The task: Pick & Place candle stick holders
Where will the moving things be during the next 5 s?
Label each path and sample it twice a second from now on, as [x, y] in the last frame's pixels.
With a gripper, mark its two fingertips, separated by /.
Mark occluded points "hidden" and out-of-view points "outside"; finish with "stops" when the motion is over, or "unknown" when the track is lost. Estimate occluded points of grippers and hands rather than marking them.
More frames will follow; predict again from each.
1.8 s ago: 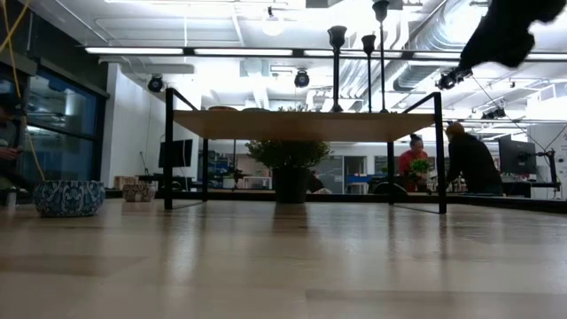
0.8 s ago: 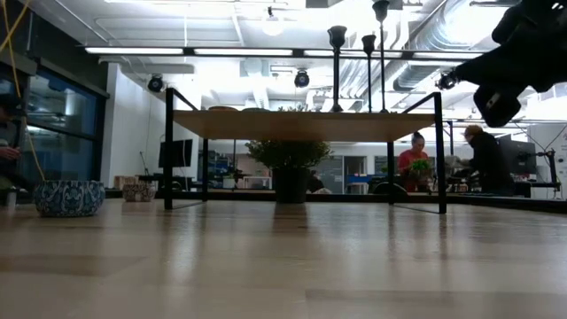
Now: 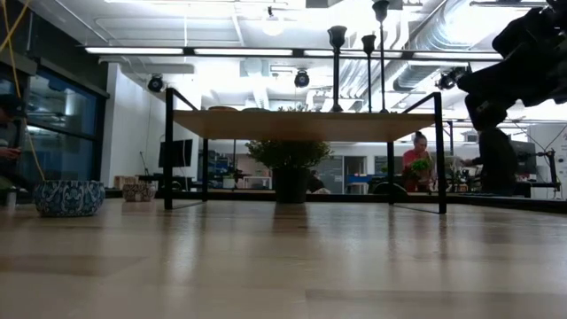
robot's left gripper: outside outside outside [131, 21]/[142, 14] [98, 78]/[114, 75] [65, 127]/[84, 126] [51, 162]/[71, 162] [46, 171]/[66, 170] [43, 172]/[63, 172] [42, 178]/[63, 178] [38, 181]/[59, 182]
robot's right gripper: [459, 88]/[459, 88] [448, 98]/[448, 98] stops

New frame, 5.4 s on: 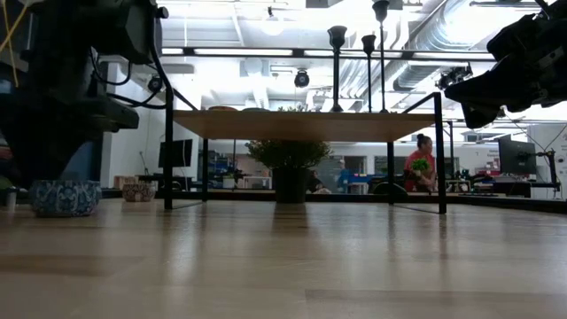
blue patterned ceramic holder: [65, 198] [73, 153] [82, 107] [122, 42] [174, 32] [209, 45] [239, 61] [258, 72] [259, 82] [260, 95] [260, 95]
robot's left gripper: [39, 181]/[49, 181] [37, 179]/[37, 179] [68, 108]/[68, 108] [112, 37]/[112, 37] [163, 37]/[163, 37] [210, 50]/[210, 50] [229, 76]/[229, 76] [252, 76]/[252, 76] [258, 87]/[258, 87] [261, 92]/[261, 92] [262, 92]/[262, 92]

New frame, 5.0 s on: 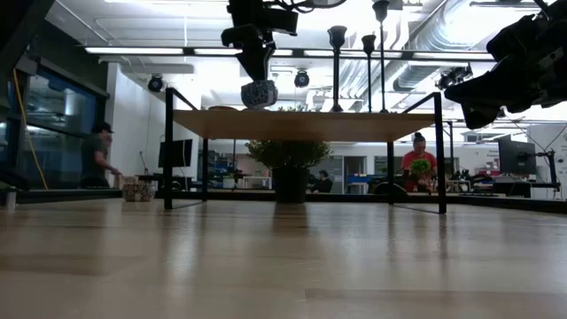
blue patterned ceramic holder: [260, 95] [257, 99] [254, 103] [255, 103] [259, 102] [261, 104] stops
robot's left gripper: [262, 92]/[262, 92] [259, 97]/[259, 97] [258, 100]/[258, 100] [258, 101]/[258, 101] [260, 100]/[260, 100] [263, 105]/[263, 105] [263, 107]/[263, 107] [260, 98]/[260, 99] [238, 60]/[238, 59] [167, 79]/[171, 79] [142, 141]/[155, 143]

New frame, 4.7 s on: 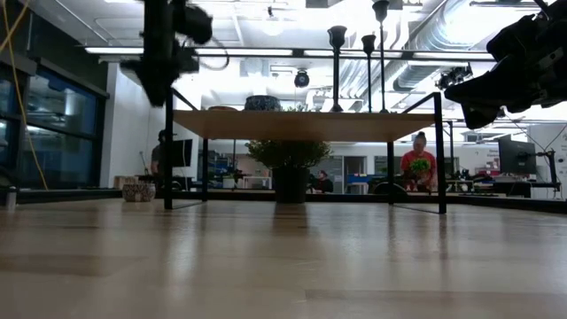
brown and white patterned ceramic holder: [139, 192] [139, 192] [139, 192] [139, 192] [139, 192] [139, 192] [139, 192] [144, 161] [150, 123] [170, 83] [193, 58]
robot's left gripper: [155, 108]/[160, 108] [131, 157]/[147, 159] [133, 173]/[149, 174] [129, 179]/[142, 180] [125, 181]/[138, 183] [122, 184]/[134, 187] [127, 185]/[128, 185] [129, 180]/[129, 180] [138, 132]/[138, 132] [159, 82]/[159, 82] [183, 62]/[183, 62]

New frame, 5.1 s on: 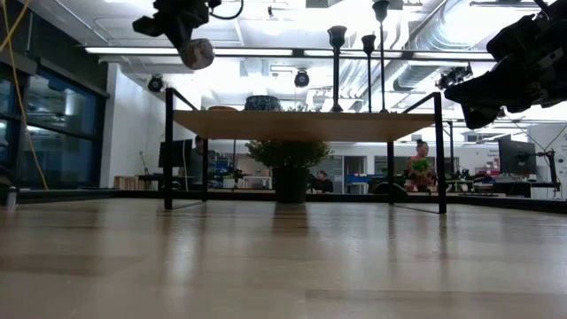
brown and white patterned ceramic holder: [198, 54] [215, 52] [224, 76] [224, 84] [221, 88] [219, 94] [219, 102] stops
robot's left gripper: [185, 58]/[185, 58] [202, 57]/[202, 57] [212, 79]/[212, 79] [204, 85]/[204, 85] [206, 87]/[206, 87] [208, 95]/[208, 95] [208, 100]/[208, 100] stops

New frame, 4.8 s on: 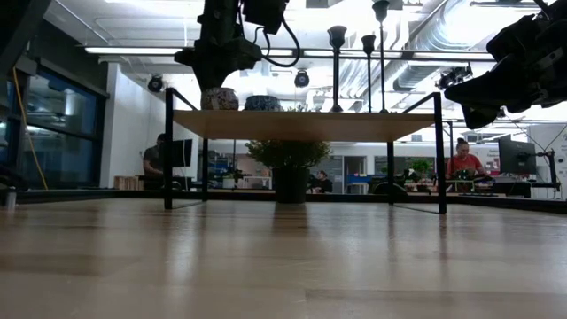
robot's left gripper: [209, 104]/[209, 104] [208, 103]/[208, 103] [208, 103]/[210, 103] [206, 95]/[211, 95] [254, 32]/[258, 28] [284, 18]/[285, 11] [213, 17]/[211, 11] [161, 54]/[155, 48] [147, 50]/[140, 43] [137, 38]/[130, 31] [133, 53]/[126, 47]

